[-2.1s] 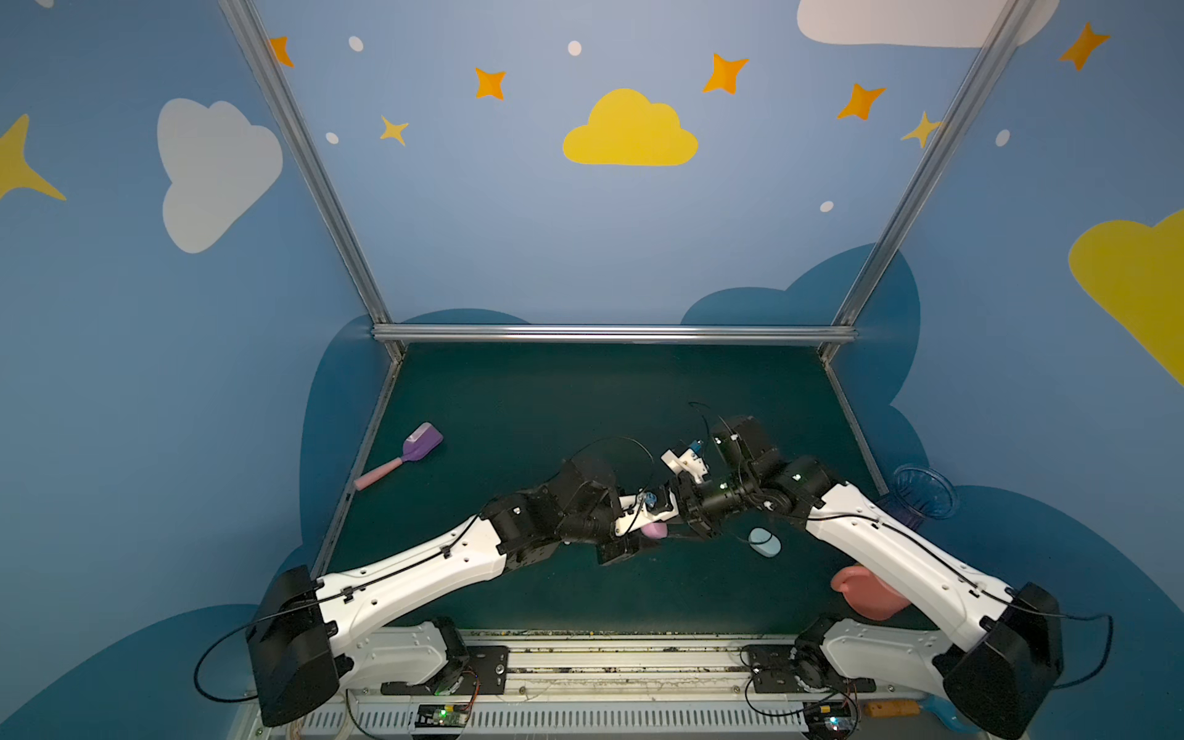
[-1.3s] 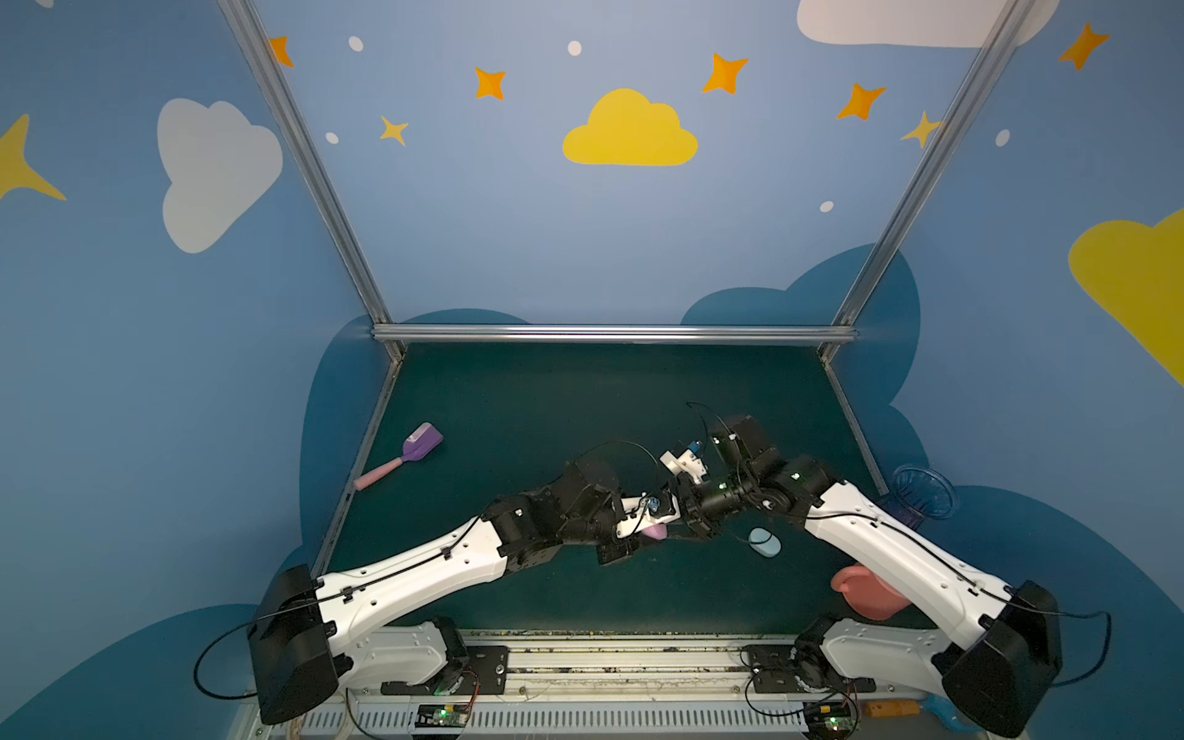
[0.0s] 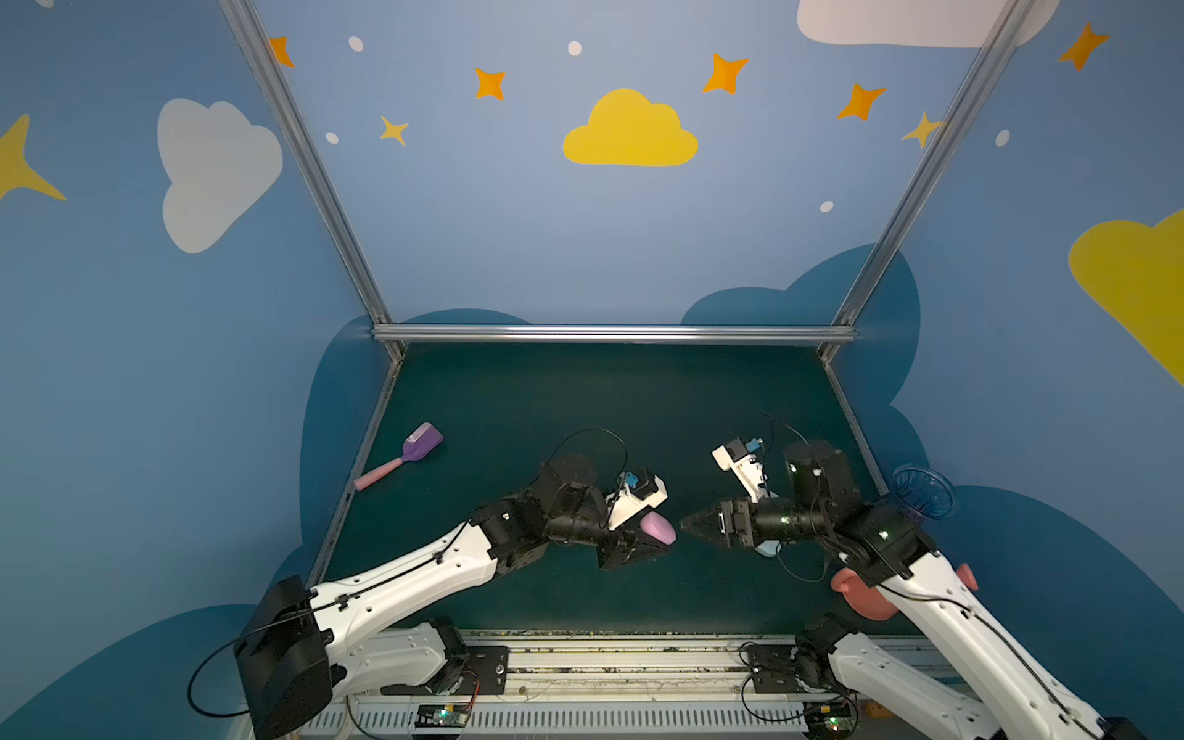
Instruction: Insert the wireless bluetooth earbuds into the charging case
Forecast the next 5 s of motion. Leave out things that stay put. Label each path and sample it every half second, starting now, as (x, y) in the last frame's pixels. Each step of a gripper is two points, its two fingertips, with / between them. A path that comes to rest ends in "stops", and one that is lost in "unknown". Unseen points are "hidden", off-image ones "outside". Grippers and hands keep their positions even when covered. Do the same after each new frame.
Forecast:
pink charging case: (657, 527) (660, 531) (659, 529) (661, 526) (660, 522) (617, 490) (570, 457) (540, 437) stops
left gripper: (666, 544)/(660, 525) (672, 549)/(666, 529) (672, 548)/(664, 529) (671, 549)/(664, 529) (667, 548)/(662, 527) (629, 518)/(622, 500) (587, 484)/(577, 469) (559, 462)/(548, 450) stops
right gripper: (683, 527)/(683, 520) (679, 548)/(683, 522) (673, 546)/(675, 525) (679, 531)/(679, 516) (684, 517)/(682, 506) (672, 512)/(672, 504) (637, 526)/(638, 516) (605, 541)/(607, 526) (600, 544)/(602, 529) (606, 546)/(604, 530) (616, 546)/(609, 532)

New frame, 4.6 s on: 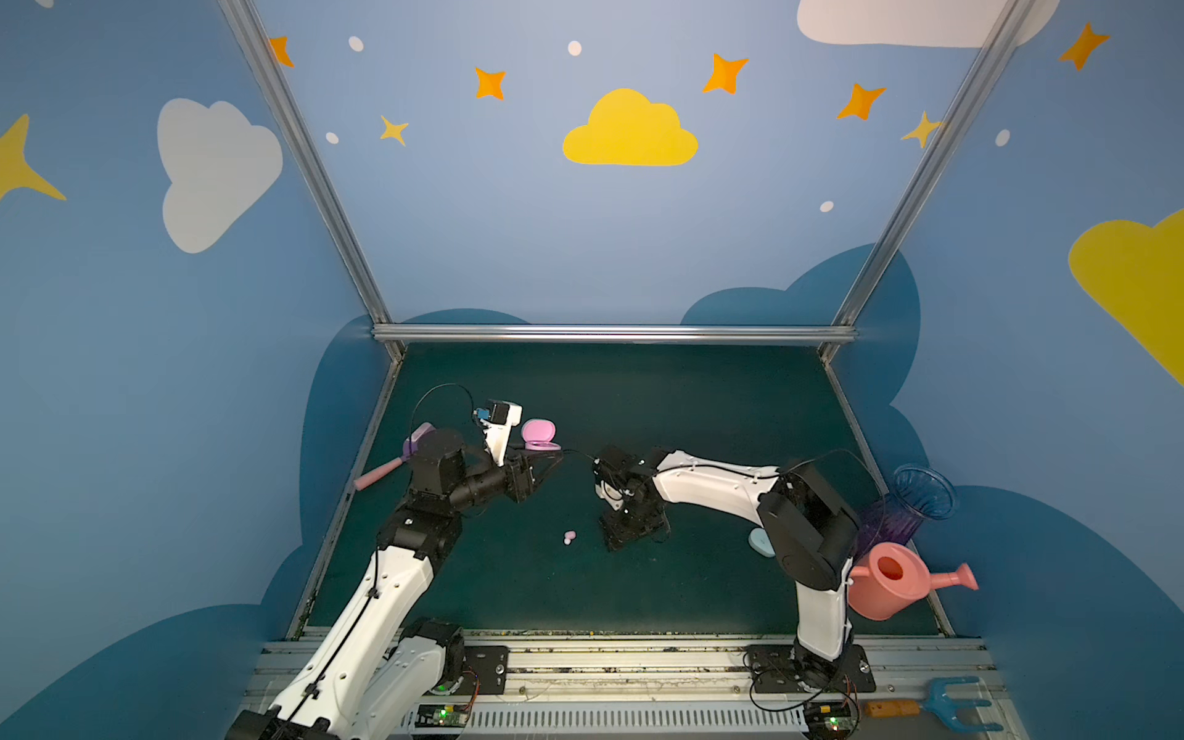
pink charging case: (538, 435) (538, 435) (538, 435) (538, 435) (538, 435) (538, 433) (538, 433) (538, 433) (539, 433) (558, 440) (604, 452)
pink earbud: hidden (614, 536) (613, 535) (612, 533) (612, 533) (612, 533) (613, 533) (614, 533) (618, 533) (639, 517) (666, 485)
left gripper: (557, 461)/(546, 448) (557, 461)/(546, 448) (557, 461)/(546, 448) (557, 461)/(546, 448) (557, 459)/(546, 448) (557, 457)/(546, 446) (557, 457)/(546, 446) (557, 457)/(546, 446) (558, 457)/(547, 446) (575, 466)/(565, 453) (618, 480)/(610, 465)
right gripper: (609, 548)/(605, 531) (618, 546)/(610, 532) (620, 540)/(609, 530) (620, 532)/(609, 525) (616, 520)/(605, 514) (614, 531)/(601, 525) (616, 532)/(604, 528) (617, 534)/(607, 531) (622, 535)/(612, 533) (641, 518)/(634, 514) (666, 486)/(663, 478)

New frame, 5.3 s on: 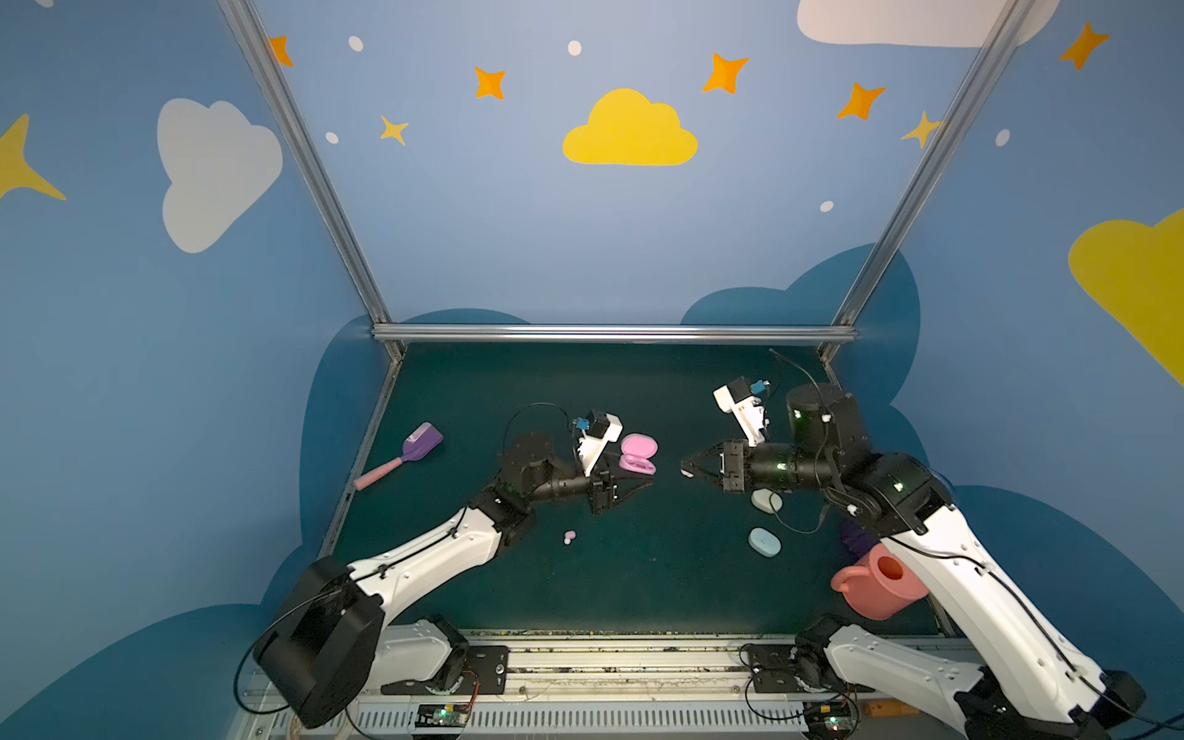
pink charging case: (638, 453) (659, 456) (672, 462) (679, 466) stops
left gripper: (649, 481)/(642, 466) (670, 486)/(663, 469) (681, 492)/(675, 475) (688, 496)/(683, 479) stops

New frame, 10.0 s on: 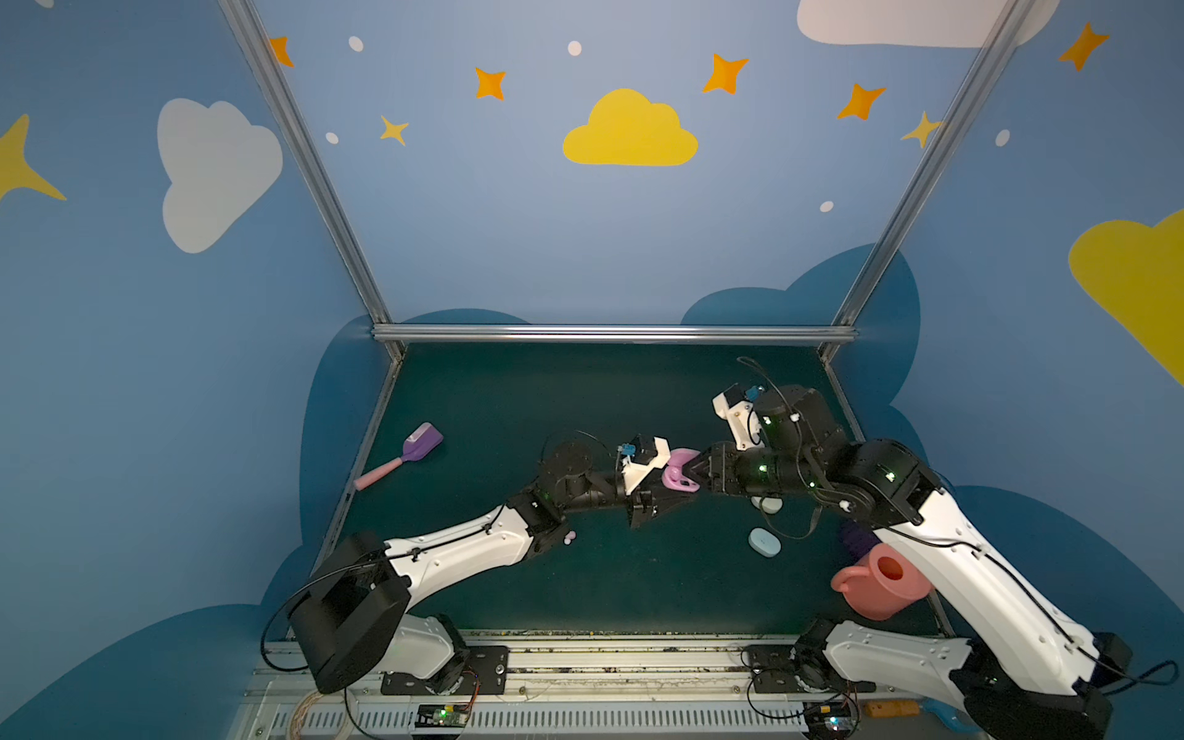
pink charging case: (681, 470) (612, 435) (543, 408) (513, 406) (505, 404) (505, 403) (507, 403) (507, 403) (507, 403) (511, 405) (532, 414)
left gripper: (692, 498)/(686, 483) (625, 462)/(614, 450) (562, 432)/(547, 423) (535, 428)/(518, 419) (528, 424)/(512, 417) (527, 424)/(512, 416) (529, 424)/(514, 416) (529, 424)/(514, 416) (529, 424)/(514, 416) (533, 425)/(518, 417) (554, 436)/(539, 426)
right gripper: (683, 474)/(683, 464) (660, 512)/(660, 503) (586, 542)/(586, 531) (556, 542)/(556, 529) (544, 539)/(544, 526) (550, 537)/(544, 524) (568, 538)/(553, 528) (573, 538)/(559, 533) (574, 538)/(563, 536) (583, 539)/(574, 537) (605, 529)/(597, 525)

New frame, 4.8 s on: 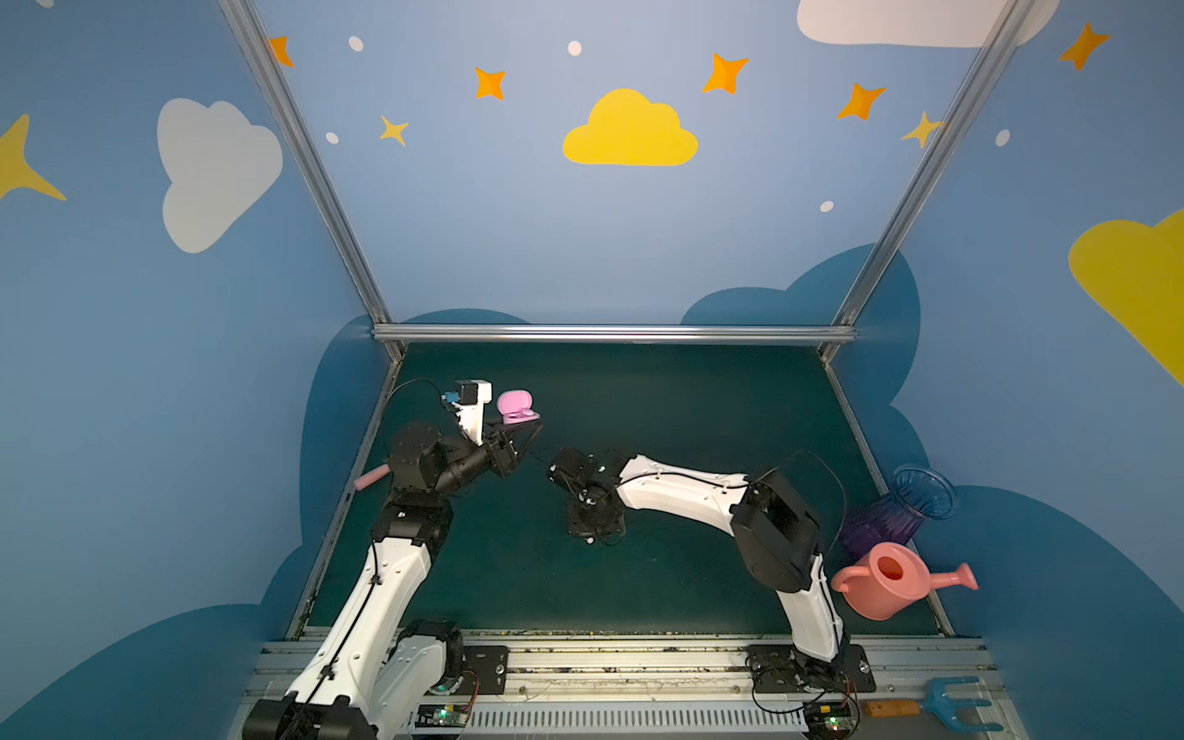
pink charging case: (516, 407) (557, 424) (594, 444) (632, 447) (632, 450) (622, 451) stops
pink earbud: (590, 538) hidden hidden (714, 549) (737, 552) hidden hidden hidden (734, 544) stops
left gripper: (538, 427)/(524, 418) (577, 448)/(562, 437) (610, 469)/(598, 458) (646, 472)/(635, 461) (645, 476)/(634, 464) (635, 477)/(623, 464) stops
right gripper: (594, 540)/(585, 538) (622, 512)/(616, 505) (648, 472)/(646, 464) (658, 462)/(656, 454) (696, 493)/(694, 484) (731, 550)/(726, 539) (739, 566)/(728, 555) (735, 555)/(723, 546) (733, 549)/(716, 538) (734, 543)/(714, 533) (733, 536)/(712, 527)

